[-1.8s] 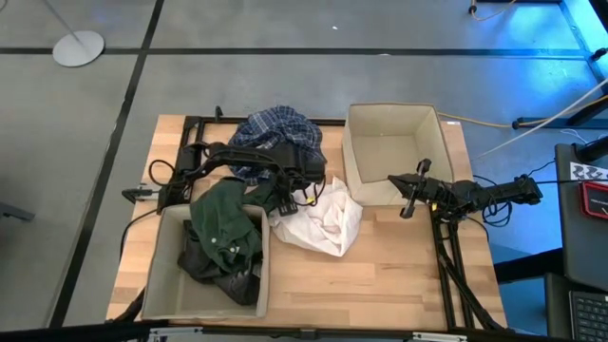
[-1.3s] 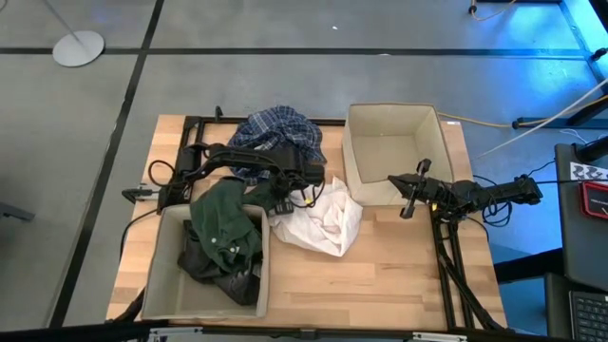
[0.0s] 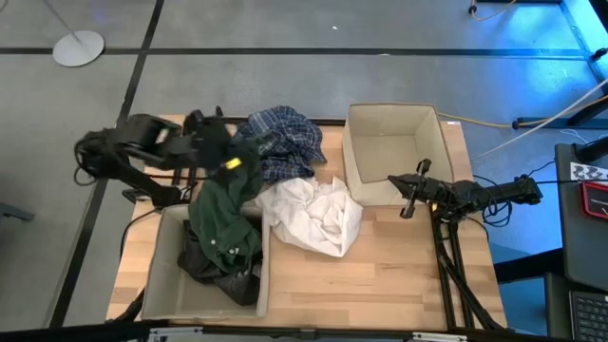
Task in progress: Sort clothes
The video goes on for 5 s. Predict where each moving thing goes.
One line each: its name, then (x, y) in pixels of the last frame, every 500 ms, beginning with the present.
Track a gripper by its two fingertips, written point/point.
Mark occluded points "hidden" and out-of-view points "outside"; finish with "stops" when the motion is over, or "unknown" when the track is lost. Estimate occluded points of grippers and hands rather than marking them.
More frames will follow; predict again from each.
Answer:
dark green shirt: (227, 207) (228, 207) (235, 218) (232, 221) stops
robot's left gripper: (234, 144)/(234, 144) (212, 166)/(212, 167) (215, 221)/(215, 222) (222, 256)/(222, 256) (227, 249)/(227, 250) (223, 250)/(228, 254) (223, 223)/(222, 229) (217, 142)/(222, 150) (221, 134)/(228, 141) (225, 155)/(234, 164) (220, 174)/(229, 180)

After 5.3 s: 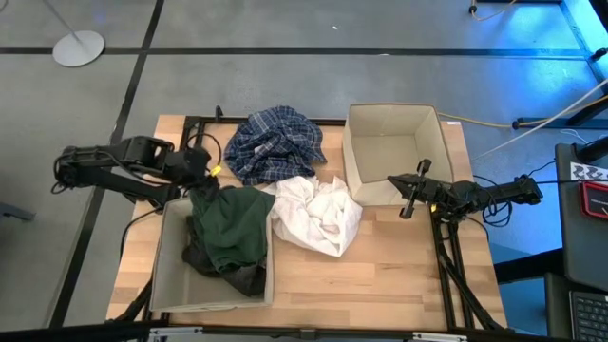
dark green shirt: (232, 223) (233, 222) (233, 220) (234, 222) (233, 227) (228, 233) (227, 234) (227, 232) (226, 234) (225, 236) (224, 240)
robot's left gripper: (208, 181)/(218, 188) (208, 184)/(214, 189) (221, 177)/(222, 178) (226, 198)/(226, 198) (222, 244)/(222, 244) (217, 250)/(218, 250) (215, 251)/(221, 256) (222, 236)/(224, 241) (239, 188)/(243, 196) (238, 218)/(242, 226) (238, 227)/(241, 235)

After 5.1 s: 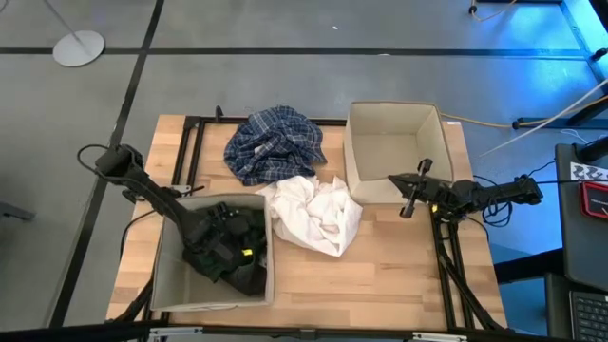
white garment: (314, 215) (314, 215) (314, 215) (314, 215) (314, 215) (314, 215) (314, 215) (313, 213) (307, 211) (304, 211) (302, 205)
robot's left gripper: (238, 227)/(242, 236) (239, 211)/(241, 220) (243, 186)/(247, 197) stops
robot's right gripper: (389, 176)/(389, 176) (392, 184)/(393, 184) (378, 182)/(378, 181) (335, 188)/(335, 188) (320, 214)/(322, 197) (312, 232)/(314, 210) (307, 249)/(310, 227) (306, 233)/(312, 213) (304, 227)/(308, 210) (305, 222)/(305, 221) (302, 205)/(303, 204)

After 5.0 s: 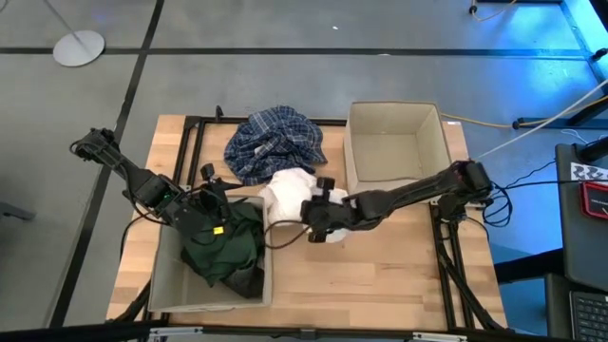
white garment: (302, 205) (305, 169) (338, 129) (381, 116) (396, 123) (396, 133) (395, 141) stops
robot's left gripper: (244, 186)/(247, 196) (244, 186)/(247, 196) (244, 186)/(247, 196) (244, 186)/(247, 196) (244, 186)/(247, 196) (245, 186)/(248, 196) (245, 186)/(248, 196) (245, 186)/(248, 196) (245, 186)/(248, 196) (251, 165)/(256, 175) (261, 135)/(269, 148)
robot's right gripper: (302, 205)/(303, 204) (312, 170)/(313, 168) (350, 133)/(352, 131) (402, 113)/(405, 111) (413, 119)/(415, 118) (397, 143)/(400, 142) (389, 145)/(391, 143) (387, 146)/(395, 141) (385, 126)/(397, 117) (347, 130)/(354, 115) (353, 138)/(359, 123)

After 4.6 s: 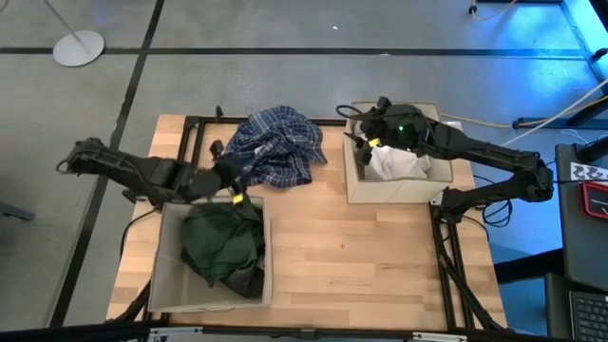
blue plaid shirt: (275, 146) (275, 146) (275, 146) (275, 146) (275, 147) (276, 149) (276, 151) (282, 154) (290, 157) (296, 147) (286, 129)
robot's left gripper: (255, 159)/(259, 169) (263, 129)/(272, 143) (270, 125)/(279, 138) (274, 132)/(281, 144) (272, 129)/(280, 141) (277, 143)/(283, 155) (277, 154)/(282, 164) (280, 160)/(280, 161) (293, 150)/(293, 151) (277, 112)/(277, 113) (265, 98)/(266, 99)
robot's right gripper: (345, 132)/(351, 117) (355, 141)/(361, 125) (353, 152)/(358, 137) (352, 154)/(357, 139) stops

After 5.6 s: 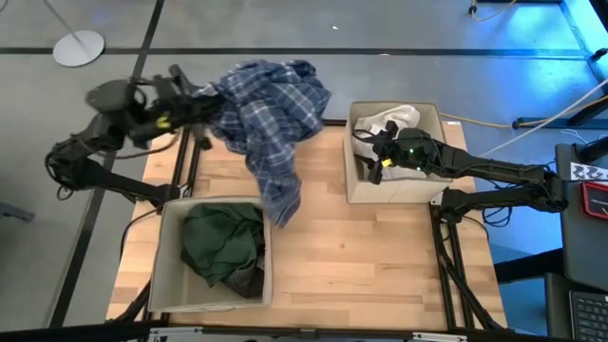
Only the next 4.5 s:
blue plaid shirt: (269, 120) (203, 160) (207, 195) (214, 209) (220, 223) (225, 234) stops
robot's left gripper: (230, 88)/(230, 90) (166, 100)/(165, 102) (186, 150)/(186, 151) (213, 194)/(213, 195) (221, 231)/(221, 233) (225, 245)/(225, 247) (228, 243)/(229, 248) (225, 249)/(226, 257) (223, 227)/(220, 235) (235, 148)/(240, 158)

